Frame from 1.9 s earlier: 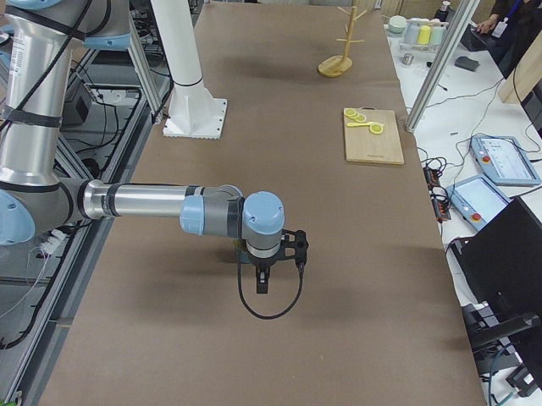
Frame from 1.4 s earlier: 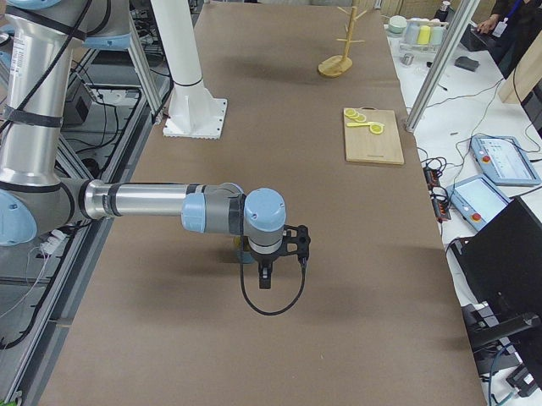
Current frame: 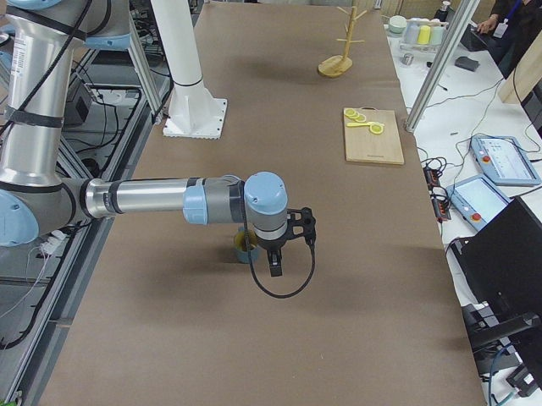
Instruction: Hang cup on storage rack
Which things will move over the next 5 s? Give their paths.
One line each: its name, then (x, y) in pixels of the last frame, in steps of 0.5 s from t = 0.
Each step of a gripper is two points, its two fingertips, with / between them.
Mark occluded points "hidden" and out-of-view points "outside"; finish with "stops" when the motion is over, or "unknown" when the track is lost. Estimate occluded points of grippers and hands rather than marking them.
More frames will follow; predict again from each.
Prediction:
blue cup with yellow interior: (246, 247) (246, 247) (246, 247) (246, 247) (246, 247) (250, 246) (254, 245) (263, 240) (290, 220) (302, 208) (309, 170)
robot's right gripper: (275, 240)/(278, 270) (257, 245)/(260, 274) (248, 245)/(248, 272) (249, 245)/(249, 270) (248, 244)/(249, 267) (248, 255)/(248, 258) (250, 253)/(250, 254) (259, 248)/(259, 249) (285, 227)/(285, 228) (307, 200)/(307, 201) (310, 162)/(310, 163)

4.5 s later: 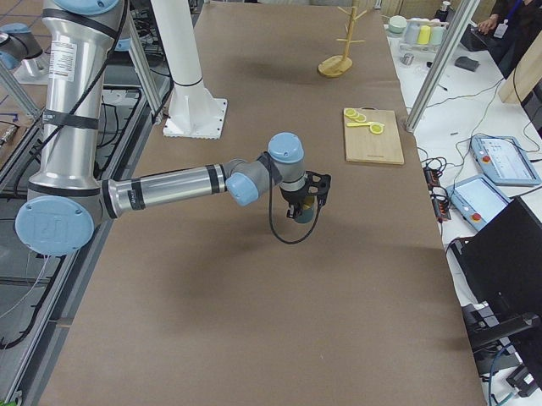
blue cup with yellow interior: (302, 208) (309, 169) (311, 139) (306, 125) (302, 113) stops
robot's left gripper: outside outside outside outside outside outside outside outside outside outside (321, 1)/(311, 6)
robot's right gripper: (308, 199)/(307, 200) (310, 161)/(310, 162) (302, 133)/(302, 134) (297, 121)/(296, 122) (295, 112)/(294, 113) (298, 113)/(297, 114) (299, 111)/(295, 113) (307, 103)/(293, 111) (314, 103)/(300, 113) (326, 133)/(315, 146) (324, 179)/(319, 196)

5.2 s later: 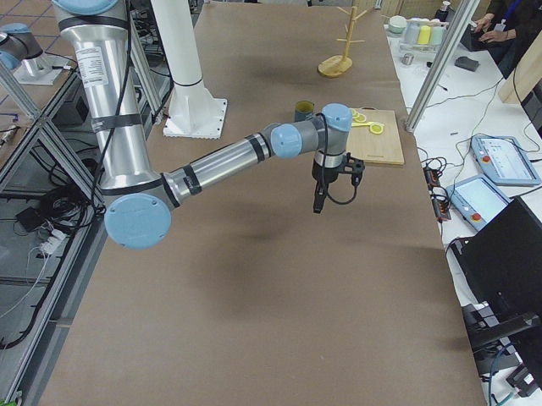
robot's left gripper: (319, 6)/(309, 11) (313, 27)/(302, 30) (317, 56)/(304, 59) (314, 80)/(300, 82) (315, 91)/(301, 95) (315, 98)/(300, 105) (312, 103)/(300, 109) (313, 106)/(302, 111) (315, 108)/(305, 113) (317, 108)/(309, 113) (318, 109)/(310, 114)
robot's right gripper: (319, 198)/(315, 218) (299, 237)/(297, 263) (282, 266)/(279, 295) (276, 271)/(273, 302) stops

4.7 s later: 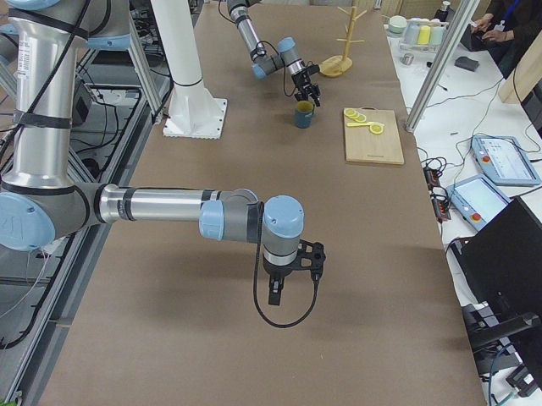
blue cup with yellow interior: (303, 114) (303, 114) (303, 114) (304, 113) (306, 110) (308, 106) (310, 101) (311, 96) (319, 85) (330, 70) (341, 55)
robot's left gripper: (318, 108)/(310, 113) (318, 110)/(310, 114) (317, 110)/(310, 114) (314, 112)/(313, 113) (314, 111)/(313, 111) (315, 108)/(314, 108) (313, 105)/(312, 105) (310, 104)/(310, 104) (314, 98)/(314, 97) (324, 84)/(325, 83) (329, 73)/(329, 73)
robot's right gripper: (279, 269)/(275, 300) (278, 270)/(275, 300) (278, 270)/(275, 300) (279, 270)/(275, 300) (279, 270)/(276, 300) (279, 270)/(275, 300) (279, 269)/(276, 300) (289, 260)/(288, 290) stops

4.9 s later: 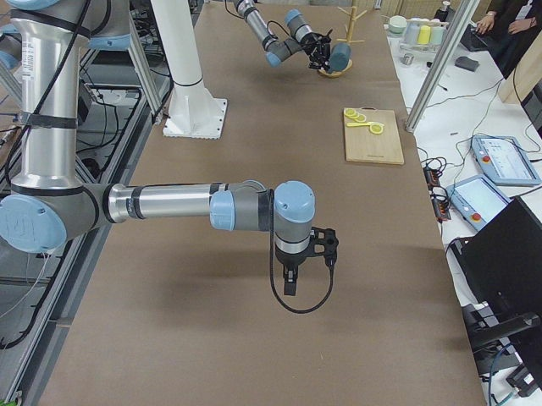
blue cup with yellow interior: (340, 57) (348, 47) (356, 38) (360, 30) (360, 25) (360, 20) (359, 22) (357, 23) stops
robot's left gripper: (328, 75)/(329, 74) (336, 65)/(336, 64) (349, 52)/(349, 51) (350, 47)/(351, 46) (347, 43)/(347, 42) (351, 35)/(351, 35) (348, 37)/(349, 37) stops

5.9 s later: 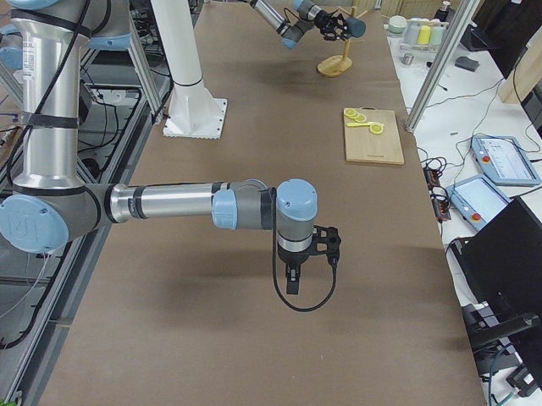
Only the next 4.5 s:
robot's left gripper: (344, 42)/(348, 37) (337, 43)/(348, 28) (332, 37)/(342, 20) (327, 31)/(337, 14) (320, 26)/(330, 7) (311, 30)/(317, 11) (304, 32)/(303, 15) (299, 34)/(290, 24) (301, 35)/(287, 32) (307, 24)/(292, 26)

